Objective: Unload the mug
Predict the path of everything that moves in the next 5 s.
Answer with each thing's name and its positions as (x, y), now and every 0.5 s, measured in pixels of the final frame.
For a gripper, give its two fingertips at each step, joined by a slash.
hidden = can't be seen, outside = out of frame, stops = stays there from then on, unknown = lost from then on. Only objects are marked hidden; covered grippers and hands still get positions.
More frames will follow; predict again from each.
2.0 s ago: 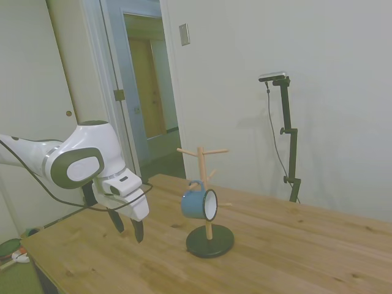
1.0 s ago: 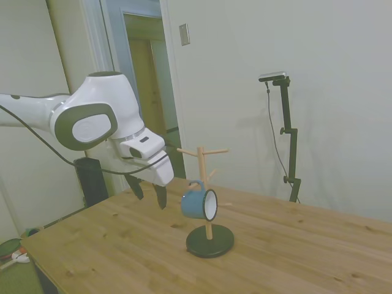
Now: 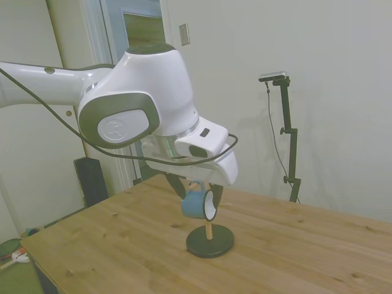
gripper: (212, 206)/(183, 197) (237, 212)/(206, 202) (238, 211)/(208, 201) (228, 210)/(199, 201) (225, 211)/(196, 204) (217, 211)/(189, 206) (210, 210)/(184, 206) (204, 208)/(182, 205) (199, 208)/(187, 206) (196, 207)/(195, 206) (197, 206)/(197, 206)

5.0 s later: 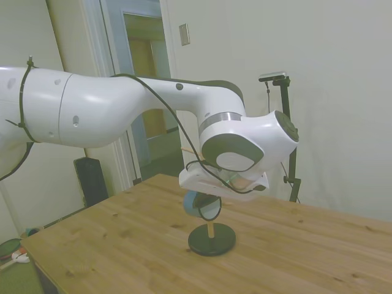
blue enamel mug: (202, 203) (199, 203) (197, 202) (187, 203) (179, 202) (168, 200) (158, 202) (151, 203) (144, 208) (150, 215) (152, 218)
wooden mug tree with black base: (209, 205) (209, 205) (208, 205) (205, 206) (202, 206) (199, 207) stops
gripper: (197, 206)/(197, 206) (195, 203)/(194, 203) (191, 199)/(191, 199) (181, 197)/(181, 196) (172, 195)/(172, 195) (163, 193)/(162, 193) (151, 196)/(151, 196) (139, 194)/(139, 194) (133, 198)/(132, 198) (138, 206)/(138, 206) (140, 210)/(139, 211)

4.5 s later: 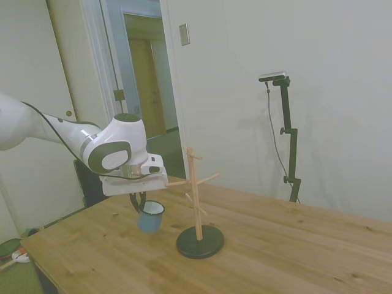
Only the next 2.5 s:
gripper: (140, 208)/(139, 208) (140, 211)/(139, 211) (143, 215)/(143, 215) (143, 217)/(143, 218) (146, 218)/(138, 221) (144, 199)/(128, 204)

